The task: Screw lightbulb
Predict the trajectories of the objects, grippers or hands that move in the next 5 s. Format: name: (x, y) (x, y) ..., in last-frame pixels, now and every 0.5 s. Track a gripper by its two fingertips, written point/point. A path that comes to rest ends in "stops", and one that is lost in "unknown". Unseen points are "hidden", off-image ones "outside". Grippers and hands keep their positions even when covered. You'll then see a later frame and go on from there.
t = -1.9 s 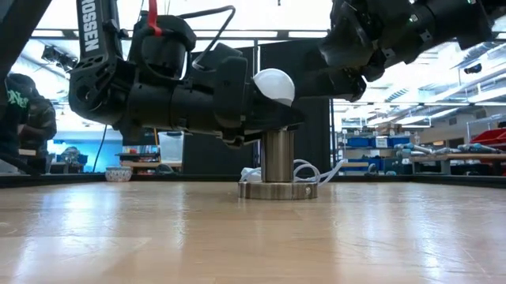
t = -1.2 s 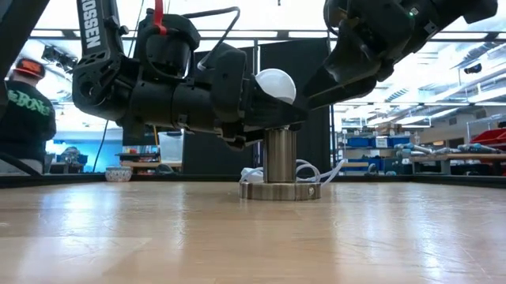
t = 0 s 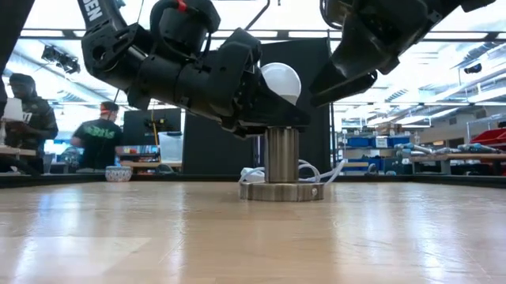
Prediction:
robot's left gripper: (306, 134)/(310, 129) (309, 135)/(312, 128) (308, 138)/(311, 132) (307, 140)/(310, 134) (306, 141)/(309, 135) (306, 140)/(308, 134) (306, 140)/(308, 134) (289, 141)/(288, 137) (285, 130)/(284, 124) (282, 114)/(279, 105) (279, 112)/(274, 104)
robot's right gripper: (312, 93)/(312, 105) (320, 114)/(321, 128) (288, 175)/(297, 174) (270, 181)/(281, 179) stops

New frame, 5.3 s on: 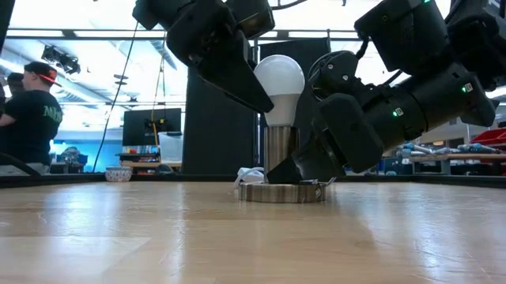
robot's left gripper: (276, 121)/(271, 116) (278, 113)/(272, 106) (278, 113)/(271, 106) (281, 102)/(274, 93) (283, 118)/(277, 113) (286, 118)/(278, 114) (282, 131)/(271, 130) (283, 118)/(272, 115) (282, 118)/(271, 116) (285, 116)/(271, 118) (286, 115)/(264, 113)

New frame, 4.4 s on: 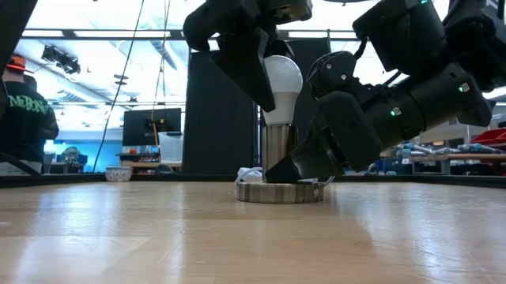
white light bulb: (278, 88) (277, 82) (275, 77) (274, 73) (279, 75) (282, 74) (285, 73) (289, 73) (291, 73) stops
brushed metal lamp base: (280, 170) (278, 170) (276, 170) (275, 171) (282, 171) (288, 171) (290, 171) (295, 171) (298, 171) stops
robot's left gripper: (284, 116)/(272, 117) (286, 116)/(265, 113) (288, 118)/(258, 116) (291, 114)/(254, 111) (292, 116)/(259, 114) (298, 114)/(266, 112) (301, 112)/(268, 110) (303, 111)/(272, 109) (305, 111)/(278, 109) stops
robot's right gripper: (270, 179)/(277, 178) (271, 182)/(275, 180) (273, 188)/(267, 185) (280, 194)/(266, 187) (282, 183)/(268, 179) (307, 169)/(283, 168) (311, 152)/(281, 157) (342, 177)/(300, 177) (333, 168)/(295, 165) (320, 138)/(283, 142) (301, 149)/(276, 151)

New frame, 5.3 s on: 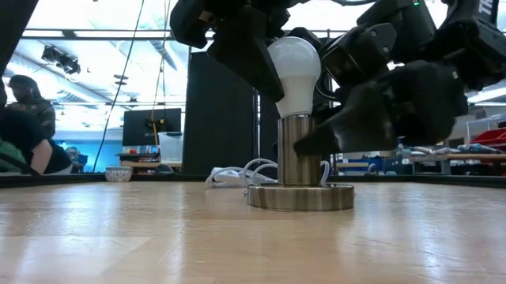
brushed metal lamp base: (300, 171) (300, 171) (300, 171) (302, 171) (298, 171) (293, 170) (289, 162) (289, 162) (290, 167) stops
robot's left gripper: (305, 112)/(280, 111) (306, 112)/(281, 111) (306, 111)/(281, 110) (306, 111)/(281, 110) (306, 111)/(283, 110) (306, 119)/(283, 118) (303, 123)/(279, 121) (304, 124)/(282, 123) (303, 122)/(280, 120) (302, 107)/(283, 103) (296, 120)/(280, 122)
robot's right gripper: (294, 150)/(274, 150) (294, 150)/(280, 151) (291, 149)/(282, 151) (290, 148)/(283, 151) (289, 145)/(286, 149) (277, 144)/(277, 147) (273, 136)/(275, 139) (273, 142)/(275, 145) (277, 148)/(278, 151) stops

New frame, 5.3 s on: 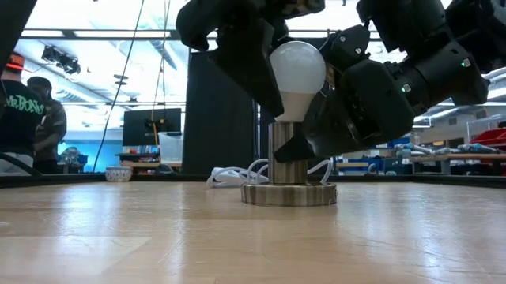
white light bulb: (296, 80) (279, 110) (263, 140) (213, 167) (162, 188) (215, 196) (304, 195) (349, 194) (324, 196) (272, 197) (248, 192)
brushed metal lamp base: (289, 170) (286, 171) (283, 171) (283, 169) (288, 166) (291, 166) hidden hidden hidden (315, 170) (315, 170)
robot's left gripper: (296, 121)/(279, 121) (289, 134)/(276, 135) (272, 130)/(256, 132) (253, 139)/(241, 148) (235, 93)/(222, 100) (199, 118)/(183, 110) (209, 101)/(196, 87) (205, 100)/(174, 78) (187, 201)/(116, 181) (197, 212)/(156, 197) (204, 224)/(183, 228)
robot's right gripper: (276, 158)/(277, 159) (279, 163)/(280, 163) (278, 160)/(279, 161) (277, 168)/(290, 171) (284, 172)/(298, 175) (274, 165)/(288, 169) (320, 134)/(330, 138) (395, 46)/(373, 94) (496, 135)/(406, 186) (342, 182)/(325, 212) (290, 200)/(298, 211)

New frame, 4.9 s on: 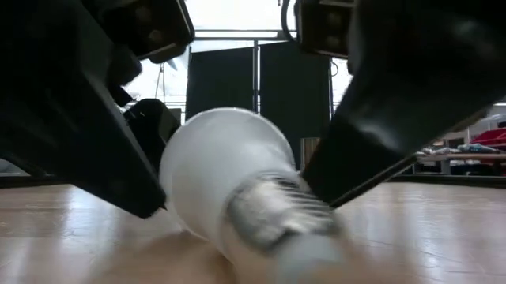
white light bulb: (243, 193) (268, 185) (286, 179) (277, 179) (273, 179) (279, 179) (265, 180) (265, 179) (270, 179) stops
robot's left gripper: (203, 222)/(179, 225) (215, 220)/(203, 227) (240, 202)/(242, 204) (239, 207)/(235, 193) (219, 219)/(210, 223) (224, 205)/(214, 200) (233, 199)/(224, 187) (228, 214)/(217, 217) (224, 179)/(201, 194) (230, 207)/(220, 212) (245, 210)/(245, 193)
robot's right gripper: (301, 202)/(305, 213) (275, 205)/(289, 207) (351, 188)/(352, 194) (328, 179)/(337, 187) (334, 201)/(340, 205) (318, 178)/(323, 191) (315, 153)/(314, 176) (324, 168)/(313, 179) (326, 185)/(324, 204) (313, 171)/(317, 195) (292, 170)/(307, 197)

